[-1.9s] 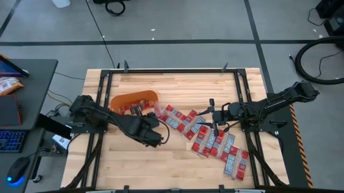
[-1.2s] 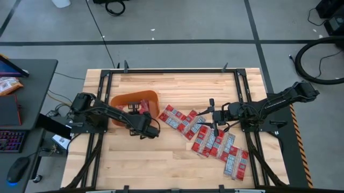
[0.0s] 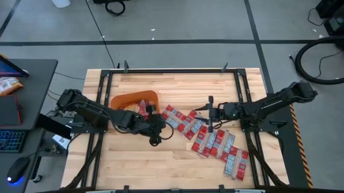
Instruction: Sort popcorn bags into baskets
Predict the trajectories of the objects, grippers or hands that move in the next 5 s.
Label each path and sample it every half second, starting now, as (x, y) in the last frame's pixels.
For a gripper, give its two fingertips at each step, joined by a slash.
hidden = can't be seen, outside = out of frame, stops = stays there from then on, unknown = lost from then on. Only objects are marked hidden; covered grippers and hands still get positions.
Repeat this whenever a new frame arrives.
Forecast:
robot's left gripper: (165, 119)/(165, 123) (164, 130)/(163, 132) (158, 133)/(158, 135) (155, 135)/(155, 136) (154, 140)/(153, 141) (152, 144)/(151, 146) (152, 141)/(152, 142) stops
robot's right gripper: (193, 117)/(194, 110) (183, 117)/(182, 111) (186, 123)/(184, 116) (188, 123)/(186, 117) (188, 121)/(187, 119) (185, 116)/(185, 116) (186, 121)/(185, 119) (180, 132)/(180, 126) (180, 136)/(181, 127) (182, 139)/(183, 130) (187, 136)/(188, 128)

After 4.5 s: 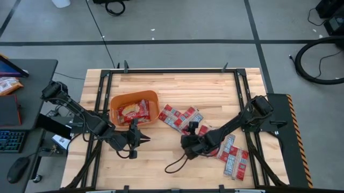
red popcorn bag: (189, 120) (189, 119) (189, 119) (187, 120) (183, 126) (174, 135) (167, 139) (166, 139) (157, 133) (143, 117) (135, 110)
robot's left gripper: (150, 139)/(150, 140) (150, 139)/(150, 140) (150, 139)/(150, 141) (150, 139)/(150, 141) (156, 137)/(156, 141) (162, 135)/(162, 143) (163, 136)/(162, 144) (162, 138)/(162, 141) (155, 135)/(155, 135) (134, 117)/(134, 117) (129, 111)/(129, 112)
robot's right gripper: (182, 139)/(183, 130) (187, 136)/(188, 128) (187, 132)/(187, 125) (187, 129)/(187, 128) (183, 132)/(183, 132) (176, 142)/(176, 141) (170, 142)/(169, 141) (167, 142)/(166, 141) (178, 131)/(178, 125) (186, 137)/(186, 131) (184, 140)/(185, 134)

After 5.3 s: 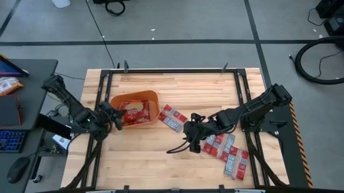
red popcorn bag: (222, 145) (222, 145) (222, 145) (222, 145) (222, 145) (222, 145) (222, 145) (222, 145) (221, 143) (214, 140) (209, 138)
robot's left gripper: (127, 110)/(127, 110) (124, 107)/(127, 109) (120, 101)/(125, 104) (128, 101)/(131, 106) (144, 127)/(143, 134) (144, 134)/(143, 141) (144, 135)/(143, 141) (144, 135)/(143, 141) (144, 135)/(143, 141) (153, 135)/(153, 142) (166, 134)/(167, 144)
robot's right gripper: (183, 139)/(184, 133) (183, 139)/(184, 133) (183, 139)/(184, 133) (182, 138)/(182, 131) (177, 132)/(178, 126) (195, 137)/(194, 131) (222, 143)/(218, 137) (220, 143)/(217, 139) (217, 139)/(217, 139) (211, 134)/(211, 134) (206, 132)/(206, 132)

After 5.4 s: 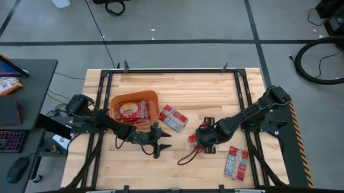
red popcorn bag: (206, 138) (206, 139) (206, 138) (206, 138) (206, 137) (203, 142) (194, 143) (186, 141) (176, 136) (164, 129) (152, 122)
robot's left gripper: (171, 137)/(172, 146) (171, 138)/(171, 147) (170, 139)/(170, 148) (169, 139)/(170, 148) (169, 140)/(169, 149) (172, 141)/(171, 151) (177, 142)/(175, 152) (177, 138)/(176, 148) (174, 143)/(174, 145) (166, 141)/(166, 142) (147, 123)/(148, 123)
robot's right gripper: (204, 137)/(204, 136) (201, 152)/(200, 145) (199, 156)/(198, 147) (196, 154)/(195, 146) (197, 150)/(197, 148) (194, 153)/(194, 153) (185, 150)/(185, 150) (175, 148)/(175, 148) (173, 148)/(172, 146) (185, 137)/(185, 130) (188, 134)/(188, 128)

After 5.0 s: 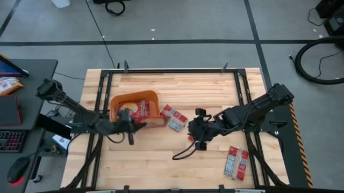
red popcorn bag: (203, 135) (203, 135) (203, 135) (203, 135) (203, 135) (203, 135) (203, 135) (203, 135) (199, 131) (195, 126) (195, 126)
red popcorn bag: (152, 122) (148, 118) (144, 114) (142, 110) stops
red popcorn bag: (236, 164) (236, 164) (236, 164) (236, 164) (236, 164) (236, 164) (236, 164) (231, 158) (218, 146) (209, 140) (209, 140)
robot's left gripper: (147, 123)/(148, 123) (136, 111)/(136, 111) (132, 106)/(133, 107) (130, 102)/(133, 105) (137, 112)/(138, 117) (147, 121)/(148, 127) (152, 127)/(153, 133) (154, 132)/(153, 139) (154, 133)/(154, 139) (154, 134)/(154, 141) (154, 138)/(154, 144)
robot's right gripper: (188, 134)/(188, 128) (189, 135)/(189, 129) (188, 137)/(188, 131) (186, 137)/(186, 131) (187, 135)/(188, 129) (202, 136)/(202, 130) (228, 153)/(229, 147) (236, 157)/(237, 152) (204, 136)/(205, 130) (212, 146)/(210, 141) (217, 146)/(215, 141)

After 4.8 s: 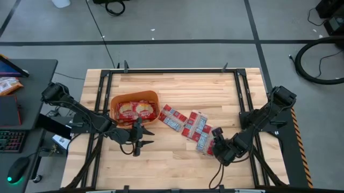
red popcorn bag: (209, 140) (208, 140) (206, 141) (201, 146) (191, 150) (184, 149) (176, 147) (166, 140) (149, 119) (139, 108) (135, 105)
robot's left gripper: (155, 135)/(155, 142) (153, 141)/(152, 147) (155, 141)/(154, 148) (165, 144)/(163, 153) (176, 146)/(174, 155) (178, 145)/(176, 154) (175, 148)/(175, 150) (160, 142)/(160, 144) (144, 118)/(145, 119) (133, 107)/(134, 107) (131, 104)/(135, 106)
robot's right gripper: (216, 147)/(214, 142) (217, 146)/(215, 141) (214, 143)/(214, 143) (208, 153)/(208, 152) (194, 154)/(194, 154) (185, 153)/(185, 153) (184, 151)/(184, 149) (190, 137)/(189, 134) stops

